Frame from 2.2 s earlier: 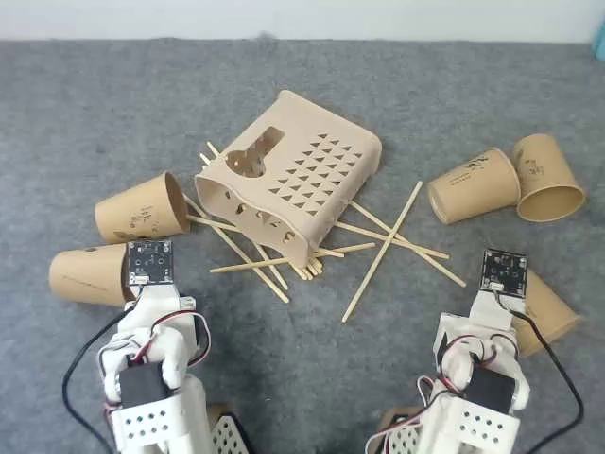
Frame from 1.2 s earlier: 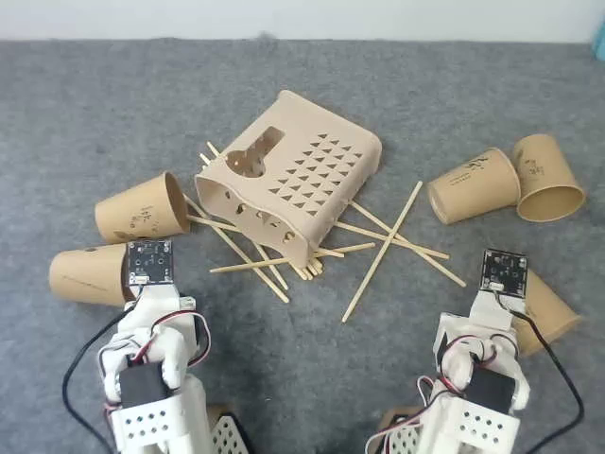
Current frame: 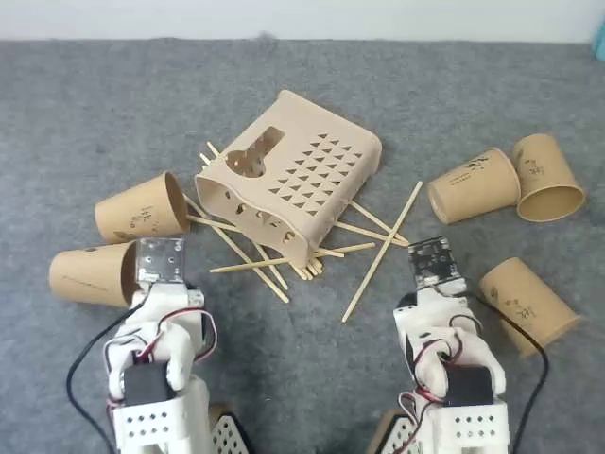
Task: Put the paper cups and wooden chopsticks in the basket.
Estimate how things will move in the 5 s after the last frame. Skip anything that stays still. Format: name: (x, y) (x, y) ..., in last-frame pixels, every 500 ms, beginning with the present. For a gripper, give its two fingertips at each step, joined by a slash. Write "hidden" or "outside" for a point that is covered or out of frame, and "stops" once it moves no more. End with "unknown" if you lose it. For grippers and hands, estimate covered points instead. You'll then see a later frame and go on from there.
beige plastic basket: (289, 178) (289, 178) (289, 178) (289, 178) (290, 177) (294, 159) (297, 143) (299, 150) (297, 139) (294, 129) (299, 110)
wooden chopstick: (264, 236) (264, 236) (264, 236) (264, 236) (263, 235) (273, 226) (293, 214) stops
left gripper: (163, 284)/(181, 282) (164, 261)/(207, 252) (154, 239)/(204, 233) (158, 209)/(205, 208) (178, 191)/(214, 193) (208, 180)/(222, 182) (220, 166)/(233, 168) (220, 153)/(240, 154) (218, 130)/(255, 127) (216, 107)/(269, 101) (218, 92)/(271, 81)

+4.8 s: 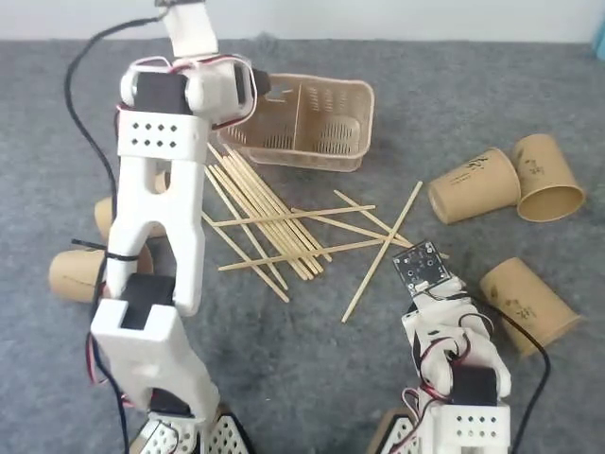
beige plastic basket: (295, 122) (306, 91) (308, 97) (304, 102) (330, 110) (345, 121) (345, 130) (345, 115) (341, 124) (352, 147) (345, 145)
left gripper: (217, 95)/(271, 85) (219, 87)/(269, 76) (221, 83)/(270, 68) (212, 89)/(253, 78) (254, 96)/(271, 95) (268, 109)/(281, 109) (268, 115)/(281, 116) (265, 93)/(285, 92) (263, 106)/(276, 106) (276, 134)/(289, 136) (271, 125)/(283, 127)

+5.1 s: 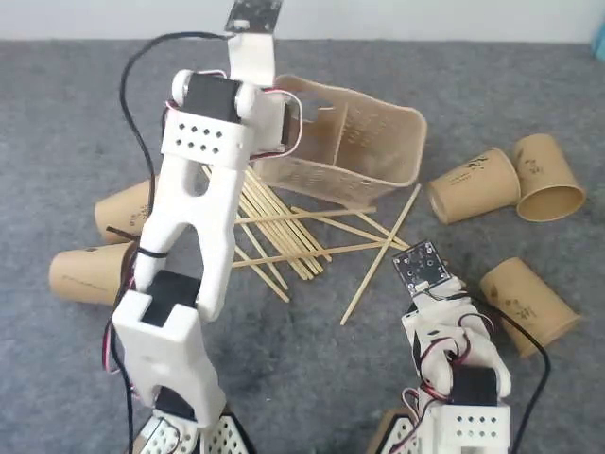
beige plastic basket: (342, 144) (335, 131) stops
left gripper: (268, 121)/(281, 123) (261, 115)/(274, 114) (253, 102)/(297, 93) (226, 137)/(278, 132) (199, 173)/(259, 172) (159, 244)/(214, 240) (147, 280)/(196, 272) (147, 270)/(193, 259) stops
right gripper: (431, 293)/(442, 289) (431, 293)/(442, 289) (431, 293)/(442, 289) (431, 293)/(442, 289) (431, 293)/(442, 289) (431, 293)/(442, 289) (431, 291)/(444, 288) (389, 238)/(429, 240) (374, 208)/(417, 218) (377, 208)/(416, 221) (398, 212)/(423, 227)

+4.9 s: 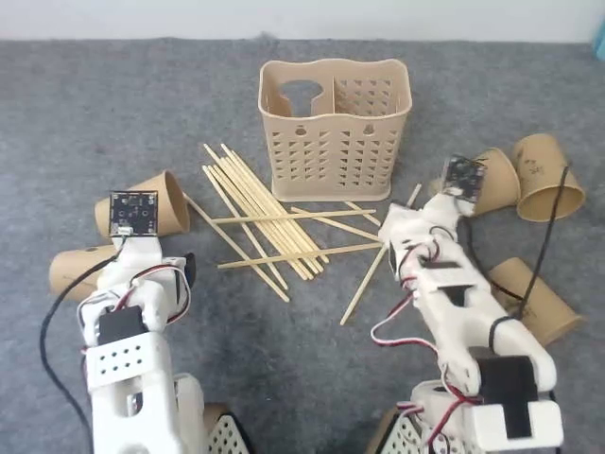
brown paper cup: (529, 305) (529, 305) (529, 305) (529, 305) (529, 305) (529, 305) (529, 305) (529, 305) (529, 305) (532, 304) (545, 294)
wooden chopstick: (380, 254) (378, 254) (377, 262) (377, 266) (377, 265) (365, 299) (370, 308) stops
wooden chopstick: (301, 255) (301, 255) (300, 257) (300, 257) (299, 259) (296, 270) (293, 289) stops
wooden chopstick: (369, 236) (369, 236) (367, 240) (367, 242) (363, 246) (349, 260) stops
wooden chopstick: (400, 238) (400, 238) (400, 238) (400, 238) (394, 245) (372, 272) stops
right gripper: (397, 210)/(423, 227) (403, 218)/(419, 229) (410, 228)/(420, 236) (410, 228)/(418, 235) (407, 235)/(416, 242) (396, 266)/(406, 271) (420, 270)/(431, 272) (479, 274)/(493, 279) (528, 299)/(547, 310) (546, 317)/(566, 332) (561, 314)/(572, 324)

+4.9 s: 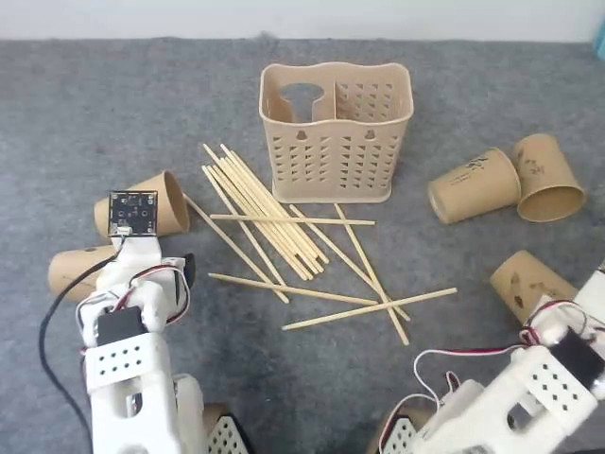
brown paper cup: (541, 297) (562, 282) (584, 268) (532, 236) (498, 136) (429, 95) (395, 84) (383, 93) (371, 102) stops
brown paper cup: (99, 274) (99, 274) (99, 274) (99, 274) (99, 274) (99, 274) (99, 274) (99, 274) (99, 274) (92, 276) (84, 277)
left gripper: (147, 269)/(192, 255) (147, 269)/(192, 255) (147, 269)/(192, 255) (147, 269)/(192, 255) (143, 269)/(187, 255) (143, 269)/(187, 255) (143, 268)/(187, 255) (142, 268)/(187, 254) (142, 268)/(186, 253) (122, 275)/(163, 261) (97, 285)/(133, 273)
right gripper: (560, 317)/(571, 327) (567, 304)/(577, 313) (574, 291)/(583, 299) (537, 263)/(548, 263) (510, 163)/(523, 159) (443, 118)/(455, 112) (428, 128)/(444, 123) (448, 175)/(470, 171) (469, 222)/(496, 220) (462, 255)/(485, 253) (448, 285)/(464, 282)

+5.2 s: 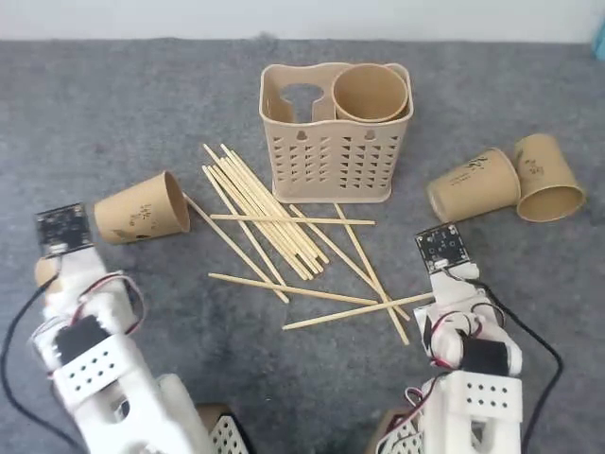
brown paper cup: (80, 278) (61, 276) (44, 270) (40, 252) (41, 246) (40, 248) (50, 249) (57, 206) (145, 130) (286, 40) (328, 42)
left gripper: (87, 288)/(121, 277) (64, 286)/(97, 274) (39, 281)/(70, 270) (16, 268)/(43, 257) (26, 258)/(61, 243) (40, 250)/(81, 245) (58, 245)/(81, 243) (70, 201)/(88, 198) (159, 131)/(178, 129) (301, 49)/(320, 51) (346, 46)/(363, 48)

